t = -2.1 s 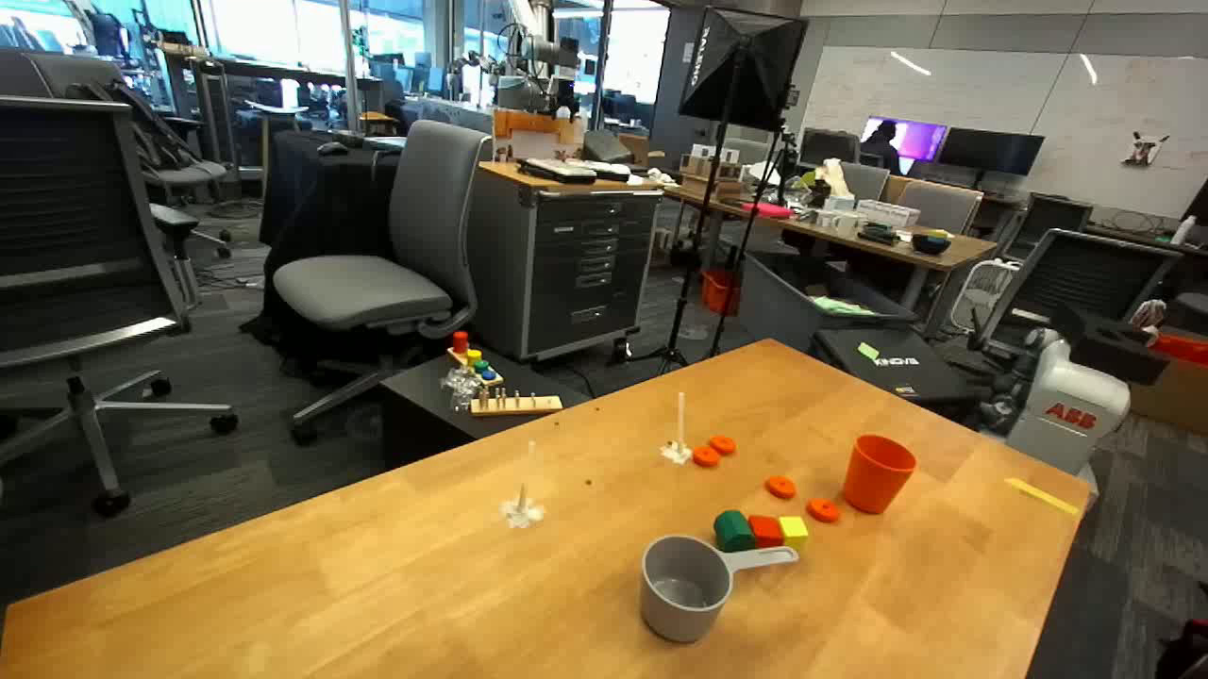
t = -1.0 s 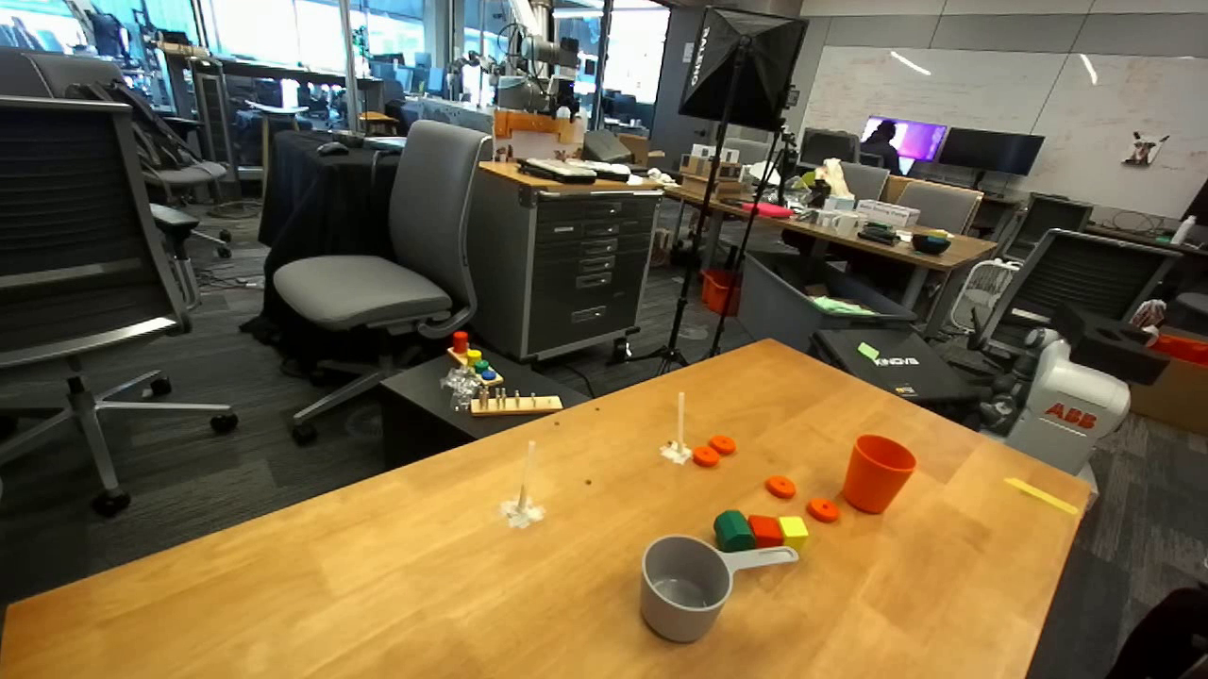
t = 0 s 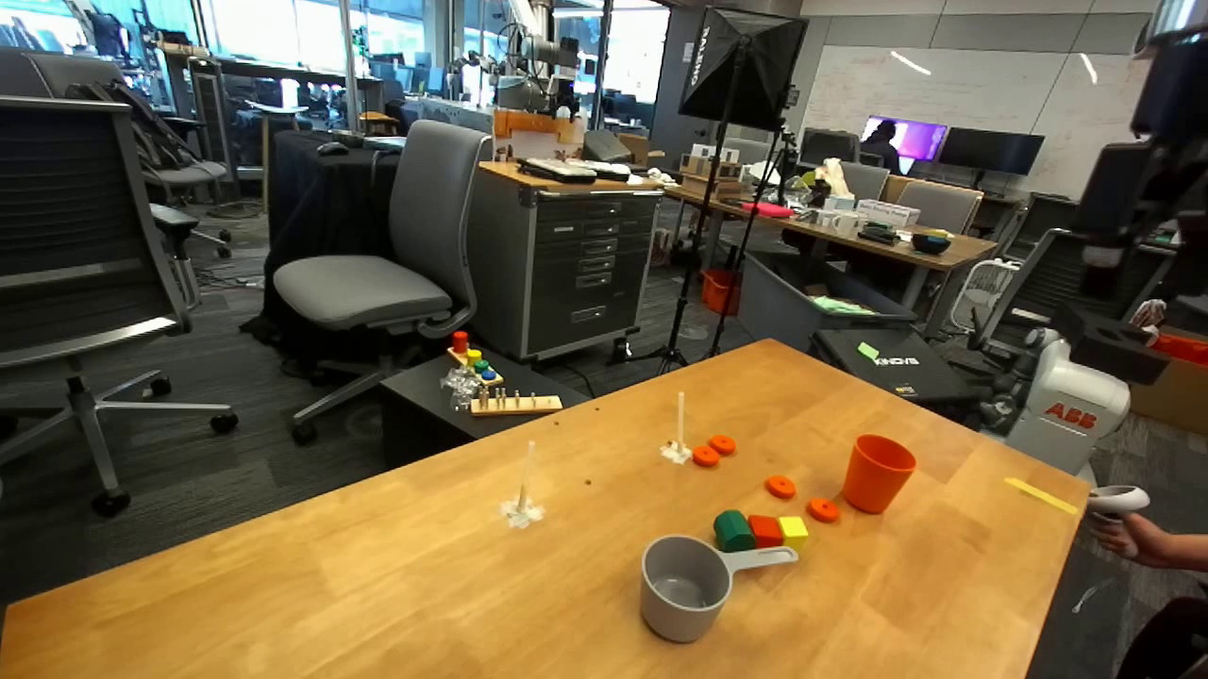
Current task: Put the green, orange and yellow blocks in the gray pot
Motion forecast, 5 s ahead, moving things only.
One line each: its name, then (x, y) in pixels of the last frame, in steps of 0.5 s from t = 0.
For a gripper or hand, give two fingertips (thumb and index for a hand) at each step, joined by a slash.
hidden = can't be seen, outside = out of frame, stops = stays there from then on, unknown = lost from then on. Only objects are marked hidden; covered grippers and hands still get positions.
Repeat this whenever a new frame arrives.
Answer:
human hand: (1123, 515)/(1091, 517) (1180, 474)/(1135, 474) (1201, 468)/(1176, 475) (1169, 519)/(1135, 521) (1175, 552)/(1137, 552) (1197, 535)/(1166, 535) (1197, 473)/(1166, 485) (1149, 493)/(1128, 502) (1179, 477)/(1154, 471) (1181, 480)/(1163, 483) (1193, 473)/(1179, 480)
gripper: (1179, 292)/(1101, 298) (1019, 316)/(941, 316) (996, 315)/(918, 314) (940, 358)/(864, 360) (880, 409)/(805, 415) (850, 450)/(774, 469) (853, 454)/(778, 477) (875, 412)/(824, 453) (875, 412)/(827, 454) (850, 393)/(822, 437) (851, 392)/(850, 434)

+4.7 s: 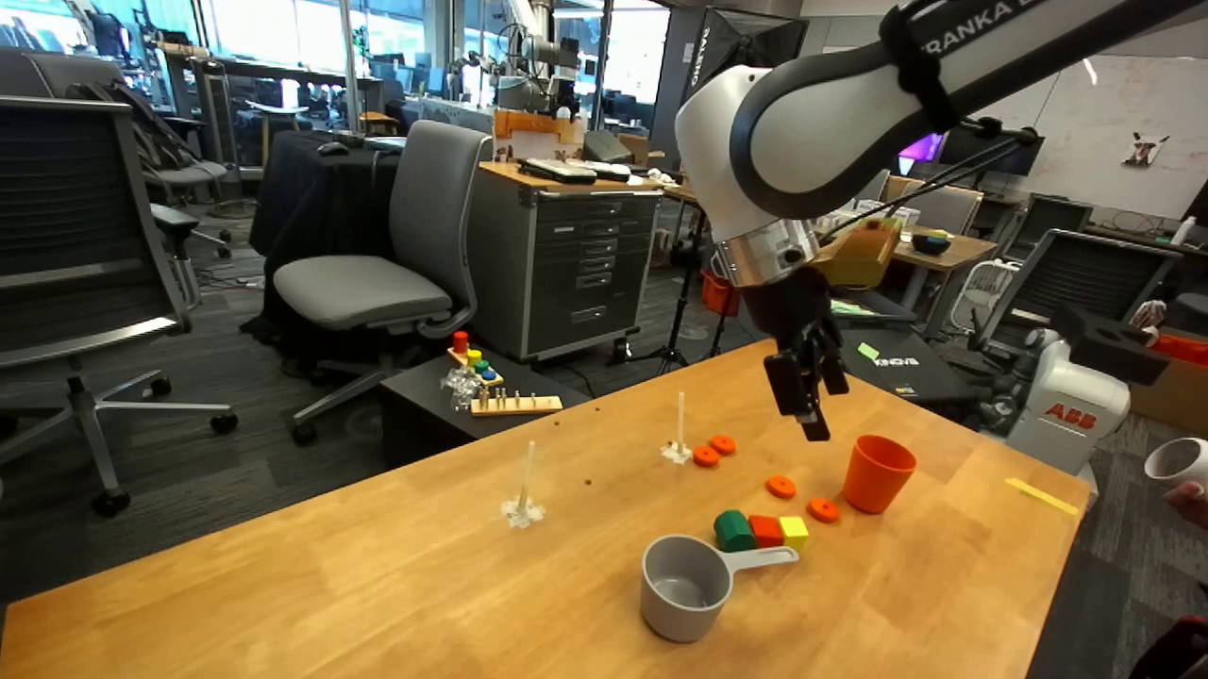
human hand: (1178, 488)/(1165, 498) (1201, 465)/(1186, 471) (1199, 443)/(1176, 432) (1184, 422)/(1156, 428) (1197, 439)/(1172, 428) (1188, 456)/(1159, 441) (1179, 473)/(1147, 457) (1174, 486)/(1144, 472) (1194, 472)/(1175, 453) outside outside
gripper: (840, 392)/(822, 436) (850, 393)/(850, 436) (841, 376)/(846, 422) (764, 380)/(767, 421) (757, 389)/(760, 429) (745, 459)/(751, 504) (750, 468)/(756, 511) (748, 482)/(754, 525) (685, 460)/(684, 500) (684, 466)/(684, 508) (664, 501)/(668, 557)

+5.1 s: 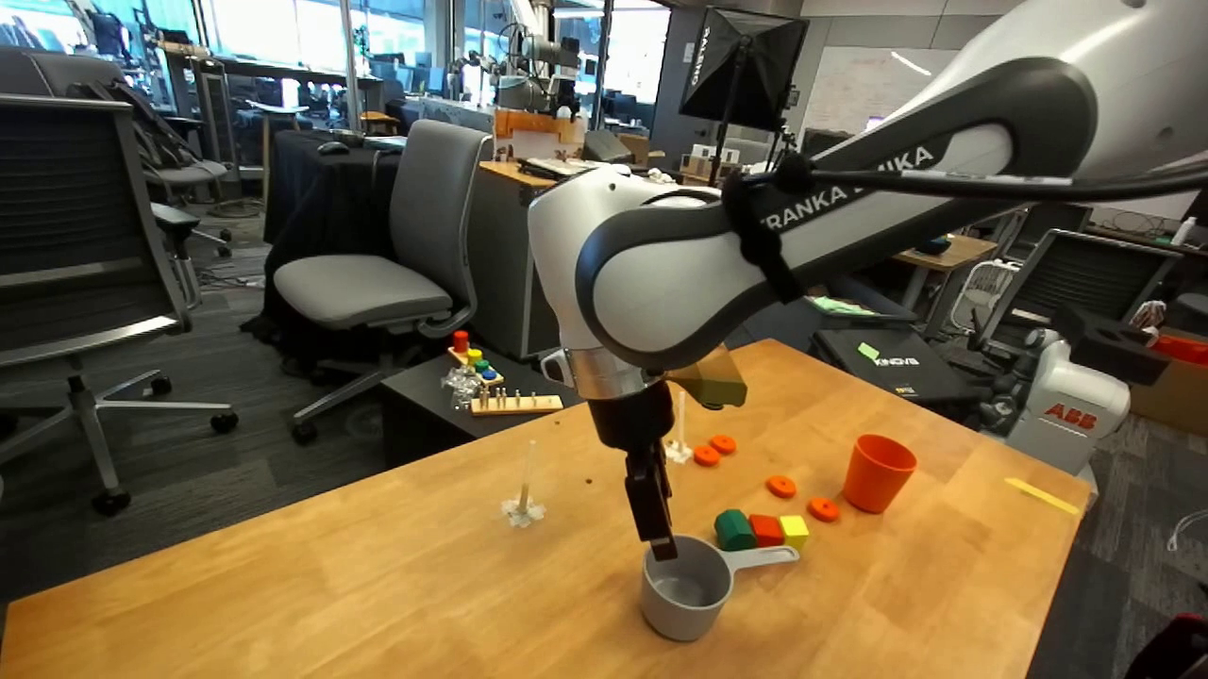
green cylinder block: (734, 532) (734, 532) (734, 532) (734, 532) (734, 531) (733, 529) (730, 527) (713, 503) (680, 485) (644, 478) (656, 512)
gripper: (664, 498)/(668, 554) (669, 436)/(670, 487) (709, 449)/(709, 497) (746, 471)/(749, 519) (748, 493)/(756, 544) (748, 500)/(758, 541) (747, 510)/(754, 535) (732, 494)/(738, 518) (703, 451)/(708, 475) (665, 464)/(668, 489) (662, 497)/(665, 523)

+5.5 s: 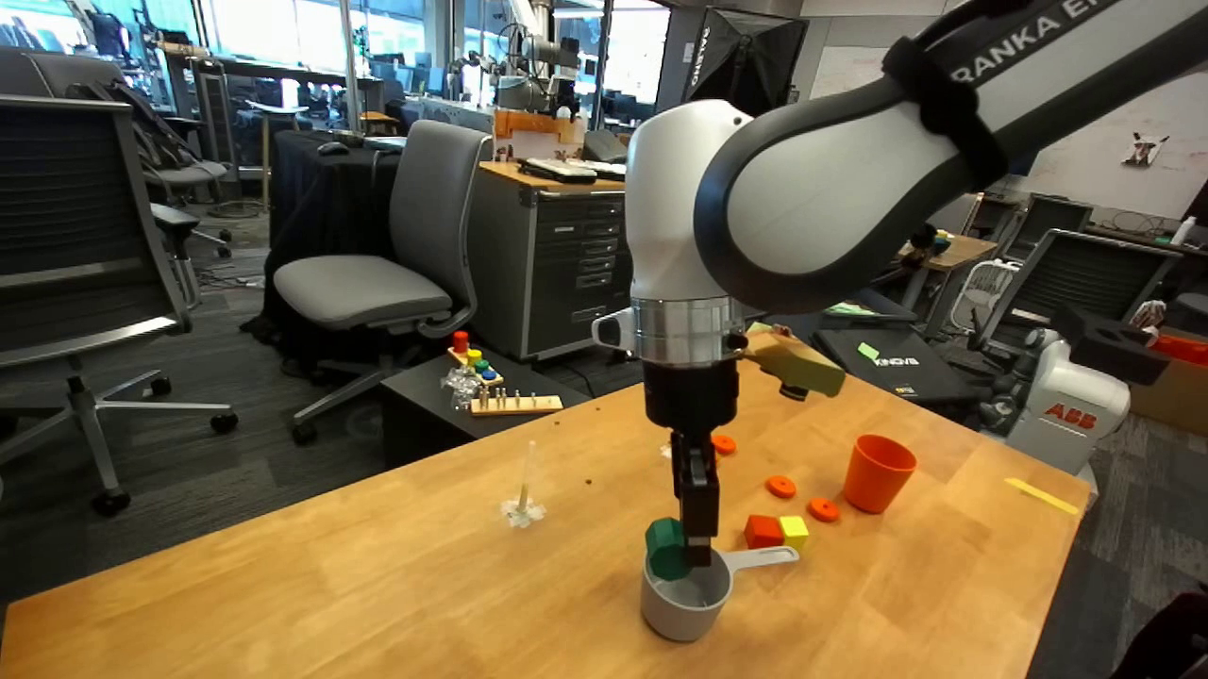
green cylinder block: (668, 549) (689, 580) (684, 598) stops
orange cube block: (764, 532) (764, 532) (764, 532) (764, 532) (764, 532) (764, 532) (764, 532) (764, 530) (763, 529) (748, 509) (711, 485)
gripper: (694, 533)/(699, 561) (727, 520)/(733, 547) (743, 493)/(753, 542) (773, 479)/(789, 529) (787, 466)/(806, 516) (795, 467)/(815, 518) (776, 481)/(793, 531) (757, 497)/(772, 547) (753, 512)/(760, 539) (746, 499)/(749, 517) (702, 462)/(704, 479)

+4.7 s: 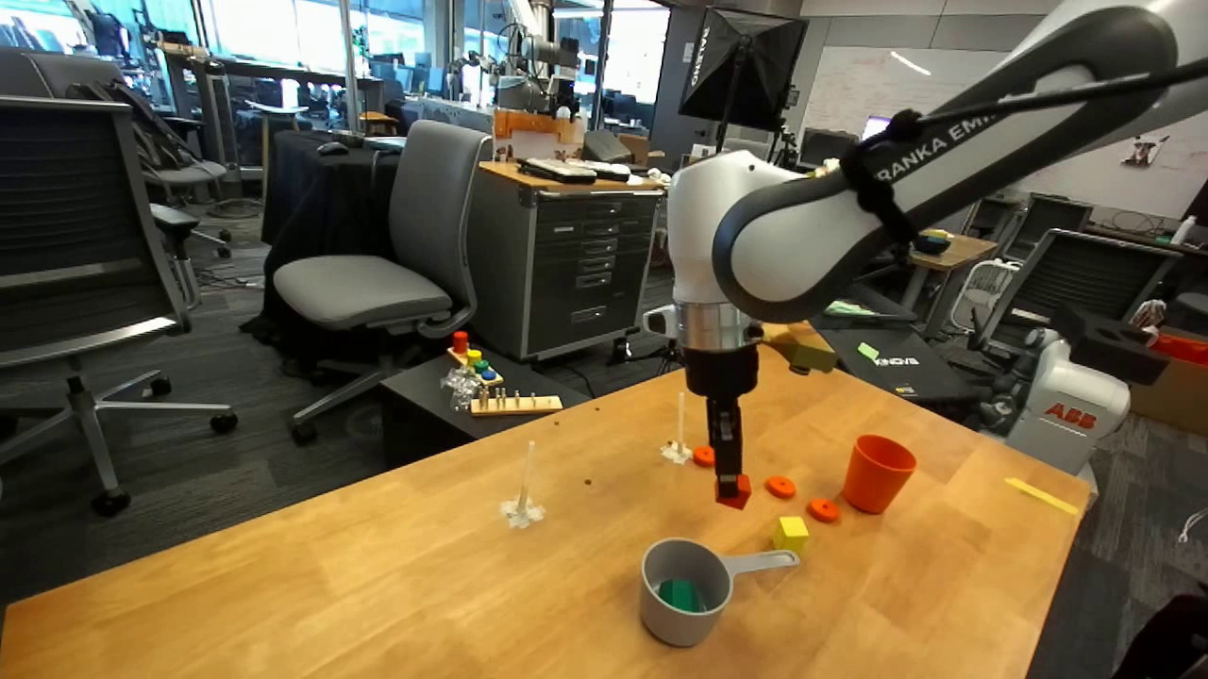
orange cube block: (734, 490) (690, 480) (680, 521) (672, 566) stops
yellow block: (791, 534) (791, 534) (791, 534) (791, 534) (791, 534) (791, 534) (791, 534) (791, 534) (790, 535) (783, 531) (764, 517)
gripper: (727, 477)/(730, 495) (683, 461)/(685, 480) (667, 500)/(669, 520) (668, 508)/(670, 546) (699, 499)/(702, 546) (751, 495)/(755, 543) (801, 486)/(810, 536) (821, 479)/(833, 530) (806, 493)/(819, 545) (796, 518)/(802, 546) (771, 509)/(775, 527)

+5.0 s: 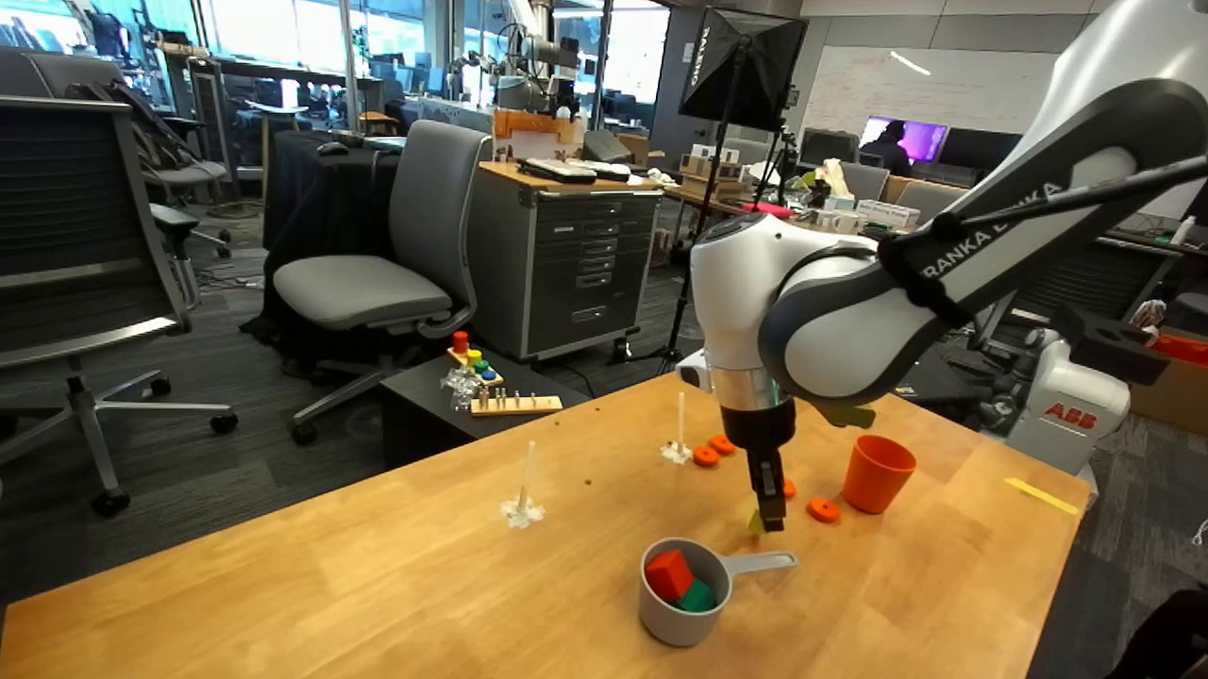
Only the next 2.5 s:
yellow block: (764, 517) (703, 478) (669, 505) (670, 539) (676, 549) (706, 574)
gripper: (771, 509)/(775, 527) (711, 469)/(714, 488) (675, 495)/(678, 515) (678, 532)/(681, 552) (687, 541)/(689, 560) (699, 538)/(702, 575)

